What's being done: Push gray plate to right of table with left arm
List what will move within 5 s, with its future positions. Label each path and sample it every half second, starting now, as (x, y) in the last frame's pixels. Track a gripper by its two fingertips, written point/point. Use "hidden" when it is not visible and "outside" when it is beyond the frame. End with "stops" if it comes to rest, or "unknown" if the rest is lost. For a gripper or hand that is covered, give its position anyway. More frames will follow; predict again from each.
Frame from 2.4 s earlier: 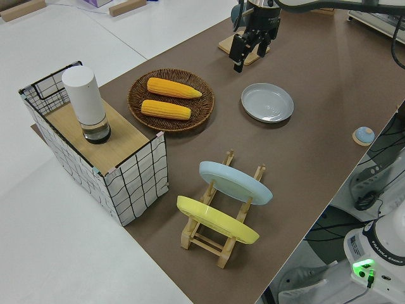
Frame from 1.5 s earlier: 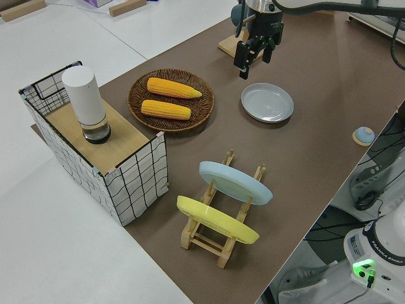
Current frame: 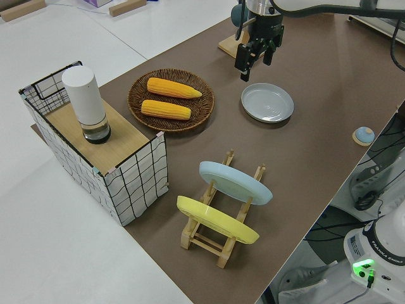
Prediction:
black robot gripper: (245, 80)/(267, 63) (245, 80)/(267, 63) (245, 80)/(268, 64) (246, 81)/(268, 65) (246, 81)/(269, 65) (246, 81)/(269, 65) (246, 81)/(269, 66) (246, 85)/(268, 69) (246, 89)/(267, 73) (247, 97)/(267, 80) (248, 107)/(267, 90)

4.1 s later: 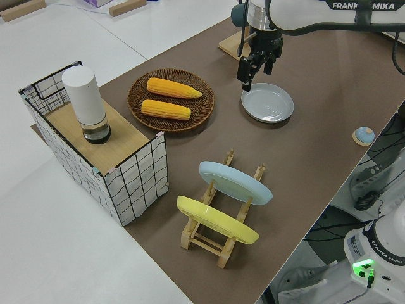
gray plate: (268, 103) (268, 103) (268, 103) (268, 103) (268, 103) (269, 103) (272, 103) (275, 102) (281, 101) (291, 95) (302, 89)
black robot gripper: (246, 90)/(267, 73) (247, 100)/(267, 83) (249, 109)/(267, 92) (252, 118)/(268, 101) (256, 126)/(271, 109) (259, 127)/(273, 110) (262, 123)/(275, 107) (265, 120)/(278, 105) (270, 116)/(282, 102) (283, 111)/(294, 97) (297, 106)/(306, 92)

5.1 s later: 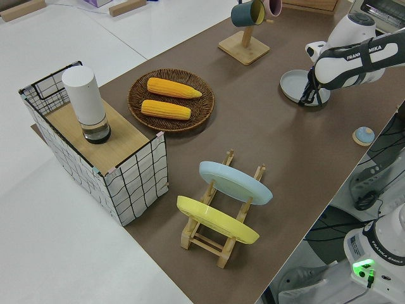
gray plate: (305, 87) (317, 78) (329, 68) (336, 63) (338, 61) stops
black robot gripper: (301, 105)/(309, 91) (316, 94)/(322, 81) (330, 84)/(334, 72) (338, 78)/(341, 66) (339, 76)/(341, 64) (335, 71)/(335, 60) (317, 58)/(320, 47) (300, 44)/(305, 33) (276, 43)/(288, 31) (250, 45)/(270, 32) (234, 51)/(257, 38)

